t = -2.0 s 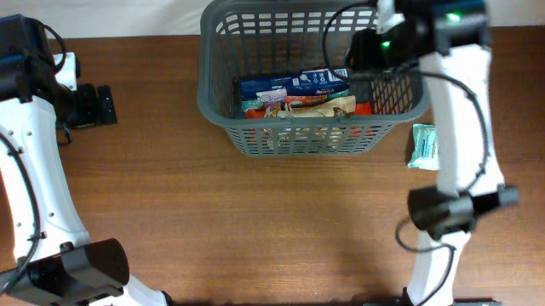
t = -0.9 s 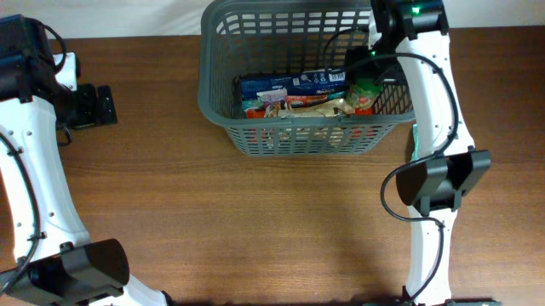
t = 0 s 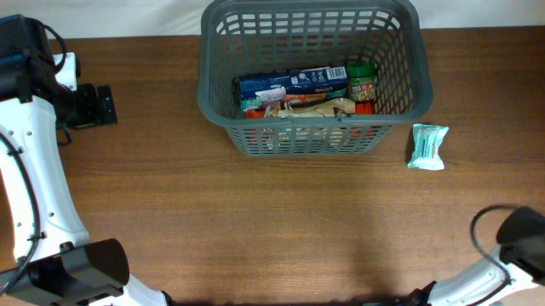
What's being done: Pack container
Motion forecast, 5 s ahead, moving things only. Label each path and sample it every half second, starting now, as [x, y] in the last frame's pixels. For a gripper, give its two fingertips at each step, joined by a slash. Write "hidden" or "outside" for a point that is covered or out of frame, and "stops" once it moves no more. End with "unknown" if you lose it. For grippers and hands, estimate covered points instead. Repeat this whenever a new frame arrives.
teal packet: [427, 146] [427, 146] [429, 147] [432, 148] [443, 139] [478, 84] [443, 44] [364, 42] [349, 84] [348, 95] [349, 98]
robot's right gripper: outside [435, 128]/[464, 144] [422, 150]/[452, 164] [425, 152]/[442, 161] [436, 155]/[437, 155] [478, 92]/[478, 92] [474, 27]/[474, 27] [362, 57]/[362, 56] [350, 94]/[351, 94] [330, 101]/[367, 96] [346, 52]/[393, 45]

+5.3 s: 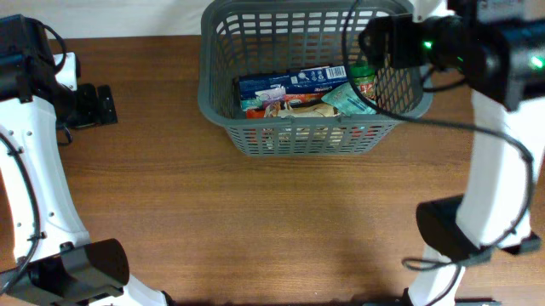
robot's left gripper: [62, 130]/[113, 117] [62, 130]/[113, 117] [62, 130]/[113, 117] [62, 130]/[113, 117] [63, 130]/[114, 117] [63, 130]/[114, 117] [63, 130]/[114, 117] [63, 130]/[114, 117] [62, 129]/[114, 116] [82, 174]/[139, 165] [104, 184]/[158, 176]
robot's right gripper: [365, 41]/[419, 32] [529, 154]/outside outside [537, 184]/outside [474, 164]/[528, 189] [445, 178]/[487, 200] [440, 183]/[481, 204] [434, 186]/[474, 206] stops

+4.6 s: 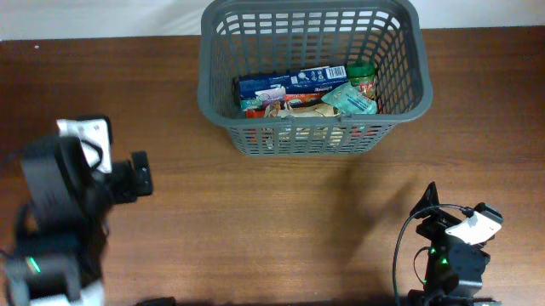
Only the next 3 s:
robot's left gripper: [86, 166]/[142, 158] [109, 184]/[162, 177] [134, 188]/[182, 185] [140, 191]/[187, 189] stops

